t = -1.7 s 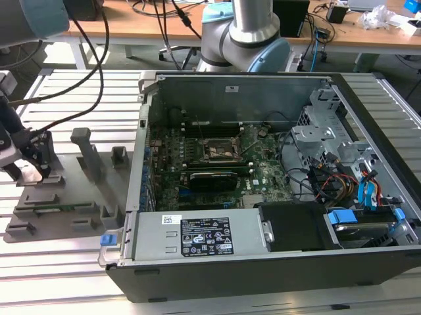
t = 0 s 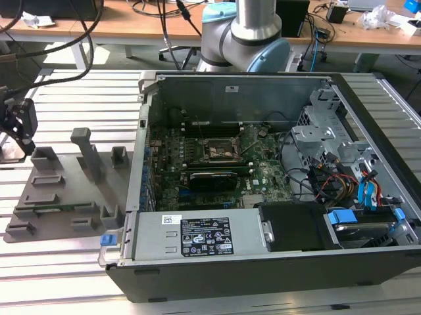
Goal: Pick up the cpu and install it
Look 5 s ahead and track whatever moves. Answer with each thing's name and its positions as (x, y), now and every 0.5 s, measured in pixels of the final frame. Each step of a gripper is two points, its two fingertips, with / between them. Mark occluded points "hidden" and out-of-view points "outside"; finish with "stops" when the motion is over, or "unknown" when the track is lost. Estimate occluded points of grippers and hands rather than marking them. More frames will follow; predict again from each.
square silver CPU: (13, 152) hidden hidden hidden hidden hidden hidden hidden hidden (19, 106) (28, 106)
gripper: (32, 154)/(4, 157) (27, 148)/outside (21, 139)/outside (16, 132)/outside (9, 123)/outside (1, 112)/outside outside (4, 110)/outside (20, 110)/outside (39, 110)/(6, 112) (53, 110)/(21, 112)

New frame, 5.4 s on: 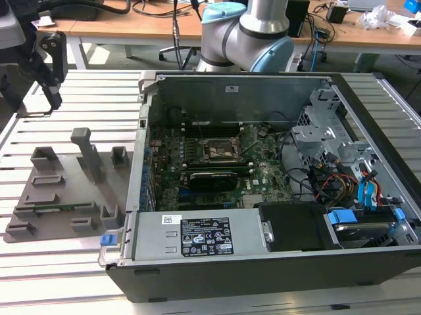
square silver CPU: (36, 106) (47, 106) (55, 106) (66, 106) (80, 106) (90, 106) (99, 106) (107, 106) (117, 106) (127, 105) (135, 105)
gripper: (61, 110)/(29, 112) (70, 110)/(38, 112) (80, 110)/(48, 112) (88, 109)/(57, 112) (100, 109)/(69, 112) (113, 109)/(82, 111) (121, 109)/(90, 111) (128, 110)/(98, 112) (136, 110)/(106, 112) (147, 109)/(118, 111) (154, 109)/(126, 111)

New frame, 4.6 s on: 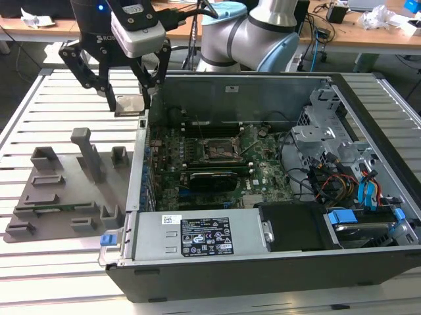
square silver CPU: (130, 105) (136, 105) (148, 105) (168, 104) (188, 103) (197, 103) (206, 103) (214, 104) (220, 104) (226, 105) (227, 106)
gripper: (148, 109)/(119, 111) (155, 109)/(127, 111) (165, 107)/(138, 109) (182, 106)/(157, 107) (202, 106)/(177, 107) (210, 105)/(186, 107) (219, 106)/(195, 107) (225, 106)/(202, 107) (233, 107)/(210, 108) (237, 107)/(215, 108) (237, 107)/(216, 108)

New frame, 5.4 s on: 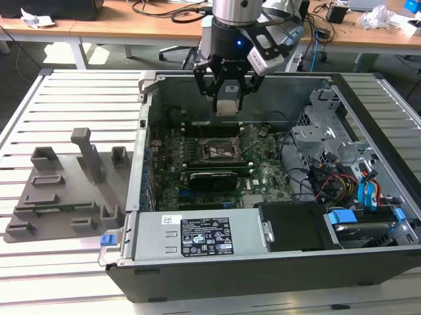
square silver CPU: (227, 108) (228, 111) (228, 115) stops
gripper: (237, 110)/(216, 112) (237, 114)/(217, 115) (238, 117)/(217, 119) stops

